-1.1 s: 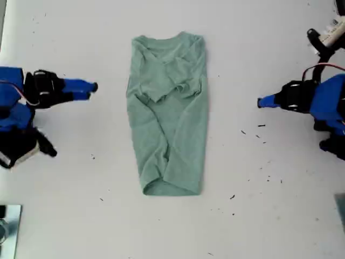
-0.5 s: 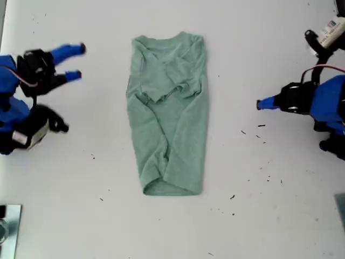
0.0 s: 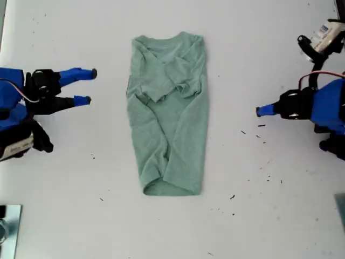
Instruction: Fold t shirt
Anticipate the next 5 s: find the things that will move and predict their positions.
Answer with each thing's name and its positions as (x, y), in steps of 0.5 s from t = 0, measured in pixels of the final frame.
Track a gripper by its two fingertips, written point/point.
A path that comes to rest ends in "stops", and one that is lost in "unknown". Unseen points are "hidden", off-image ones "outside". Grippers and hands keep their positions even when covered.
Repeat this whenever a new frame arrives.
green t-shirt: (168, 111) (168, 111) (168, 111) (168, 111) (168, 111) (169, 115) (168, 128) (165, 106) (164, 83) stops
robot's left gripper: (94, 97)/(88, 110) (93, 118)/(93, 118) (108, 165)/(108, 165) (125, 173)/(118, 170) (145, 176)/(133, 171) (157, 173)/(157, 173) (167, 198)/(167, 197) (162, 101)/(161, 101) (119, 51)/(105, 57) (84, 91)/(82, 94) (94, 111)/(94, 112)
robot's right gripper: (263, 113)/(261, 113) (267, 115)/(265, 115) (230, 127)/(227, 129) (215, 144)/(197, 154) (202, 157)/(187, 167) (195, 166)/(195, 167) (188, 172)/(188, 172) (176, 95)/(175, 95) (220, 20)/(205, 18) (274, 66)/(266, 63) (271, 95)/(269, 94)

